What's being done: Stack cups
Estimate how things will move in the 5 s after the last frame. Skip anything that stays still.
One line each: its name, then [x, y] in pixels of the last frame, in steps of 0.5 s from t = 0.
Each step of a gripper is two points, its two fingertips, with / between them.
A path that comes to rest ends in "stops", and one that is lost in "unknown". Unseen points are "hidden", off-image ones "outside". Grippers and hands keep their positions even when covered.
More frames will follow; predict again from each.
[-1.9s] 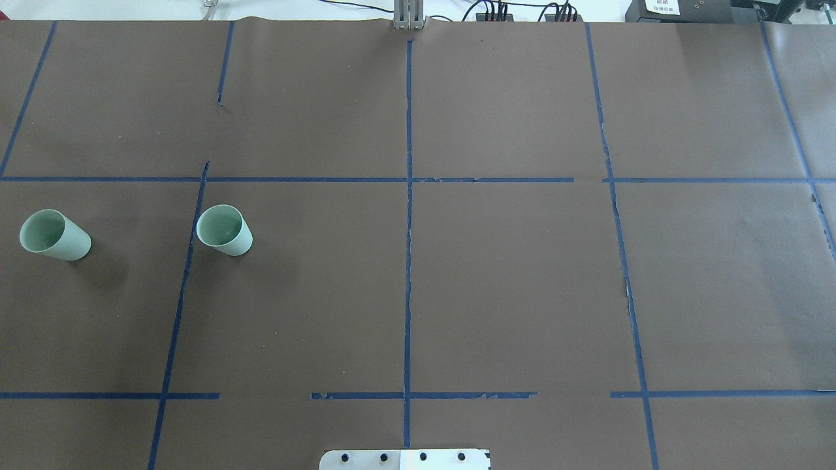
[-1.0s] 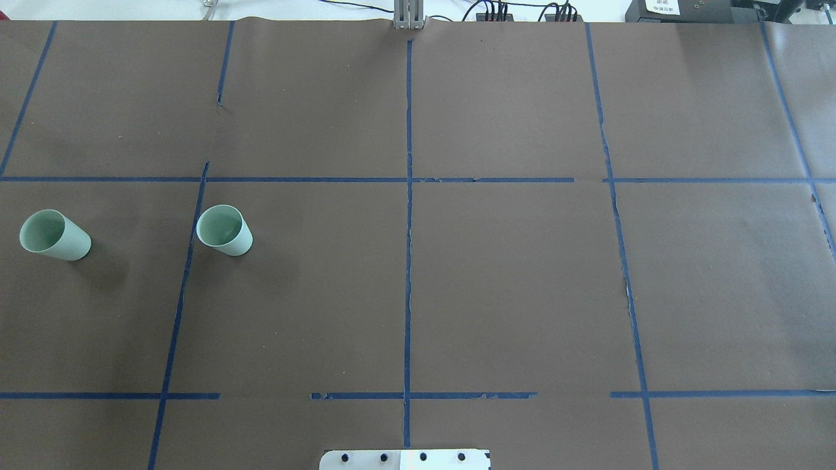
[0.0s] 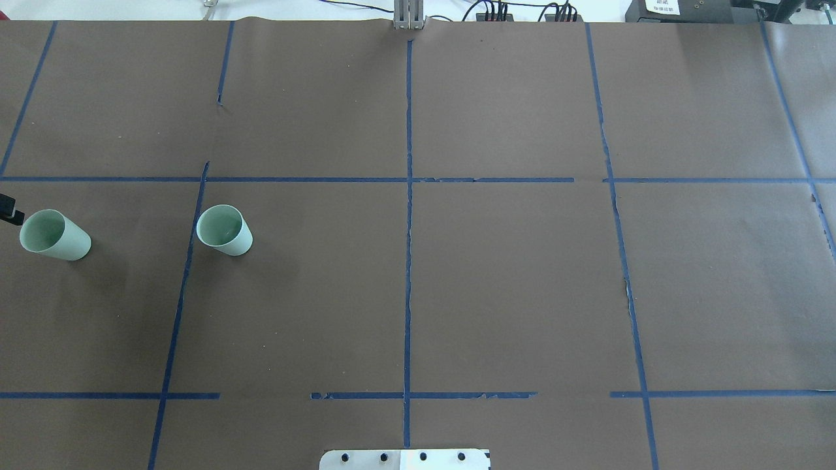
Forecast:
pale green cup: [55, 235] [55, 235] [55, 235] [55, 235] [71, 219] [110, 182] [169, 188] [206, 195] [208, 201] [206, 207] [214, 218]
black robot gripper: [23, 219]/[0, 234] [34, 224]/[2, 239] [46, 228]/[14, 241] [46, 234]/[32, 242] [57, 223]/[50, 228] [95, 188]/[88, 194] [154, 197]/[147, 203] [192, 206]/[186, 212] [194, 213]/[187, 218] [191, 219]/[185, 225] [197, 218]/[179, 230]

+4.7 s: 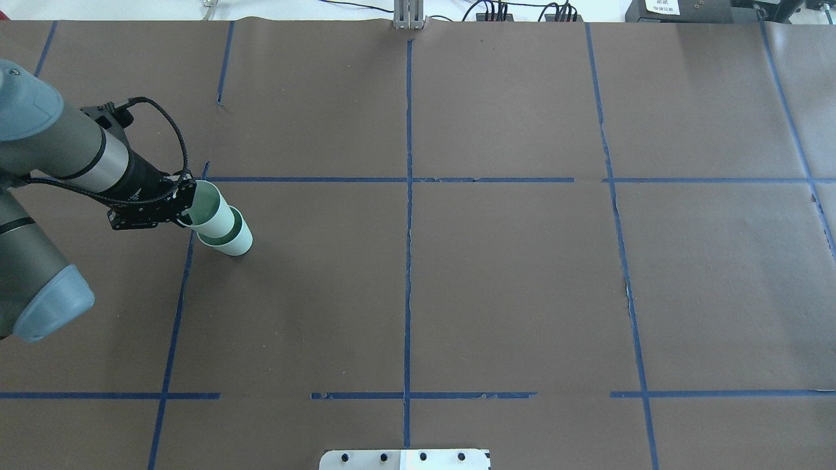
pale green cup: [205, 209] [219, 224] stops

